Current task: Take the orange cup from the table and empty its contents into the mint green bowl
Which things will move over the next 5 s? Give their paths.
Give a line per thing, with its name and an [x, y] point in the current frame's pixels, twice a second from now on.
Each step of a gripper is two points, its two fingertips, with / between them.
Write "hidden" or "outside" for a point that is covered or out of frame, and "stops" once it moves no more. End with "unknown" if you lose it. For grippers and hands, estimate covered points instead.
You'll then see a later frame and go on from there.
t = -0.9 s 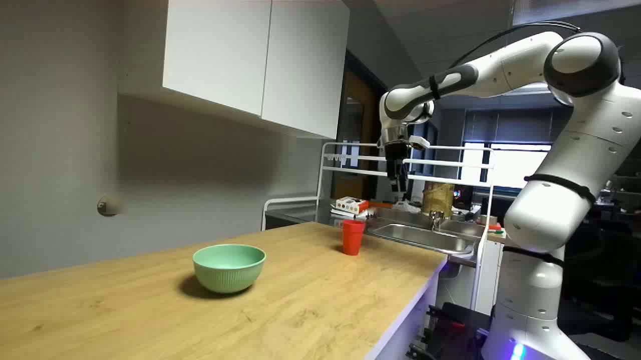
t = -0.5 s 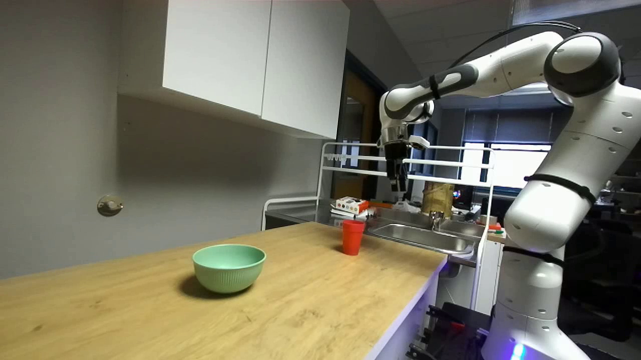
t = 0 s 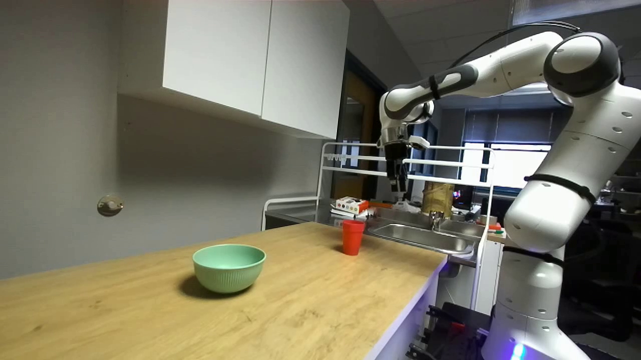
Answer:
orange plastic cup: [353, 237] [353, 237] [353, 237] [353, 237] [353, 237] [353, 237] [349, 236] [345, 235] [329, 226] [315, 221] [300, 215]
gripper: [403, 191]/[395, 191] [398, 195]/[390, 196] [385, 205]/[376, 207] [374, 213]/[364, 214] [367, 219]/[357, 222] [363, 226]/[356, 228] [357, 226]/[357, 226] [352, 224]/[352, 224] [336, 214]/[335, 215] [322, 207]/[321, 208] [307, 199]/[307, 199]

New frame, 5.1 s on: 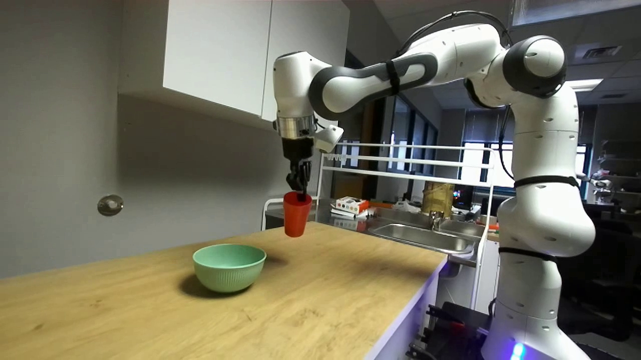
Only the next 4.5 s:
orange plastic cup: [296, 214] [277, 218] [256, 209] [250, 214] [247, 211] [245, 205] [242, 200] [234, 211] [225, 223] [221, 215]
gripper: [303, 198]/[303, 199] [284, 201]/[284, 202] [263, 192]/[262, 193] [259, 200]/[258, 201] [253, 195]/[252, 197] [256, 189]/[255, 190] [257, 189]/[256, 190] [252, 198]/[251, 199] [244, 215]/[243, 216] [239, 206]/[238, 207]

